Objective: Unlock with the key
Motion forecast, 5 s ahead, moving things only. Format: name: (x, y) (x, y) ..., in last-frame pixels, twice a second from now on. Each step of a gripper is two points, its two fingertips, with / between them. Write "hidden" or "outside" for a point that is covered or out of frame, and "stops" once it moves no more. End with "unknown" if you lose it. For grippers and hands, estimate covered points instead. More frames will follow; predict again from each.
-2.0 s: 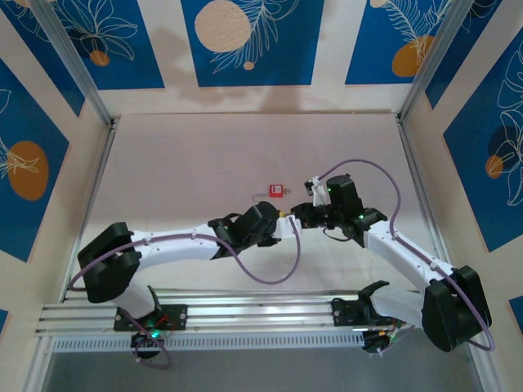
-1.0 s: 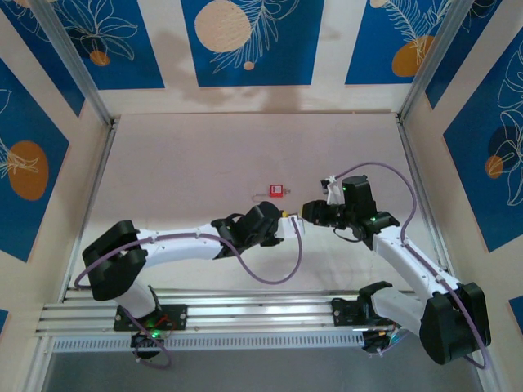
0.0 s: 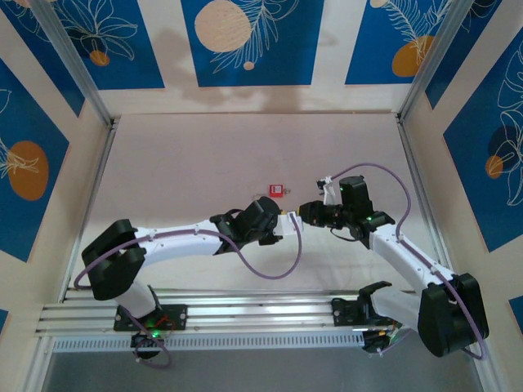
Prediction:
robot's left gripper: (283, 217)/(284, 222) (283, 217)/(284, 222) (283, 217)/(284, 223) (282, 219)/(283, 224) (280, 221)/(282, 226) (280, 219)/(281, 224) (281, 219)/(282, 224) (285, 214)/(286, 219) (281, 208)/(282, 213) (277, 207)/(277, 212) (279, 213)/(279, 217)
robot's right gripper: (296, 212)/(297, 213) (295, 214)/(297, 214) (294, 215)/(296, 215) (293, 216)/(294, 216) (290, 217)/(290, 217) (288, 215)/(288, 215) (286, 215)/(287, 215) (291, 210)/(293, 211) (302, 204)/(305, 205) (304, 203)/(306, 203) (294, 208)/(297, 208)

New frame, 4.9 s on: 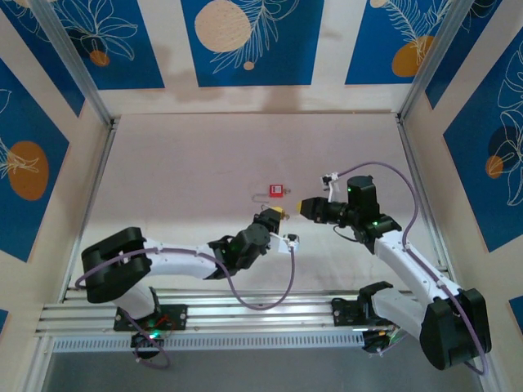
robot's right gripper: (297, 206)/(300, 206) (293, 214)/(297, 214) (291, 217)/(294, 217) (290, 217)/(293, 217) (288, 218)/(291, 219) (287, 217)/(288, 217) (288, 214)/(290, 215) (290, 214)/(296, 214) (289, 215)/(295, 215) (291, 212)/(295, 214) (282, 219)/(287, 220)

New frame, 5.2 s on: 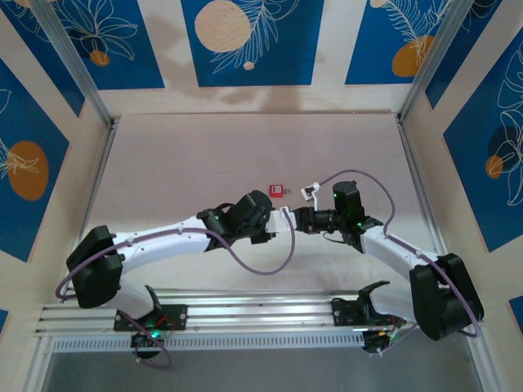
brass padlock: hidden hidden hidden hidden (275, 217) (275, 219) (276, 219) (275, 218) (268, 216) (260, 216) (257, 223)
robot's left gripper: (276, 217)/(277, 222) (277, 219)/(278, 224) (275, 220)/(276, 225) (272, 208)/(277, 226) (253, 211)/(259, 224) (260, 210)/(264, 219) (264, 217)/(265, 220) (261, 209)/(267, 222) (222, 191)/(248, 211) (199, 199)/(230, 213) (199, 199)/(229, 212)
robot's right gripper: (280, 220)/(284, 222) (279, 219)/(283, 220) (278, 220)/(279, 220) (279, 219)/(280, 219) (284, 214)/(285, 215) (283, 216)/(284, 216) (283, 216)/(284, 216) (283, 215)/(283, 216) (278, 209)/(279, 210) (266, 211)/(266, 212) (262, 218)/(263, 219)

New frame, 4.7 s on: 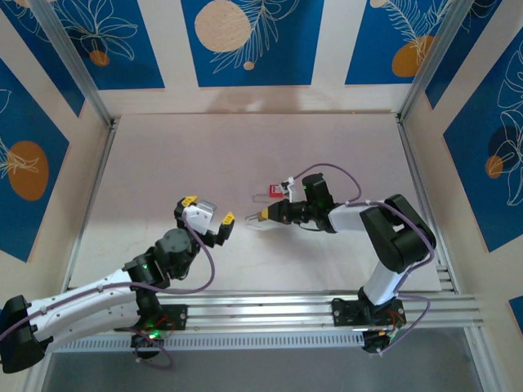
brass padlock: (257, 217) (256, 226) (259, 229) (265, 223) (266, 223) (268, 224) stops
robot's left gripper: (198, 199)/(228, 212) (200, 199)/(229, 212) (207, 199)/(235, 213) (209, 199)/(237, 214) (208, 202)/(236, 217) (207, 203)/(235, 218) (206, 203)/(235, 219) (206, 203)/(234, 219) (206, 204)/(235, 219) (206, 205)/(235, 221) (205, 200)/(235, 216)
robot's right gripper: (263, 214)/(264, 214) (262, 224)/(262, 224) (266, 227)/(266, 227) (272, 222)/(273, 222) (274, 223)/(276, 223) (275, 223)/(279, 224) (274, 220)/(280, 224) (276, 217)/(285, 222) (282, 215)/(296, 220) (287, 211)/(304, 215) (289, 198)/(308, 201)

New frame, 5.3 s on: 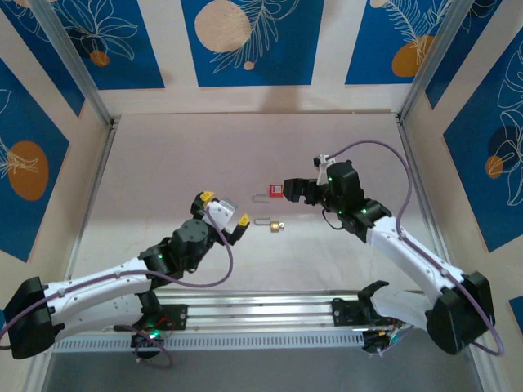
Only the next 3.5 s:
robot's left gripper: (215, 195)/(243, 214) (213, 193)/(238, 213) (161, 188)/(191, 195) (156, 191)/(185, 194) (157, 186)/(185, 188) stops
robot's right gripper: (287, 183)/(313, 182) (298, 173)/(329, 166) (328, 177)/(357, 174) (330, 184)/(358, 182) stops

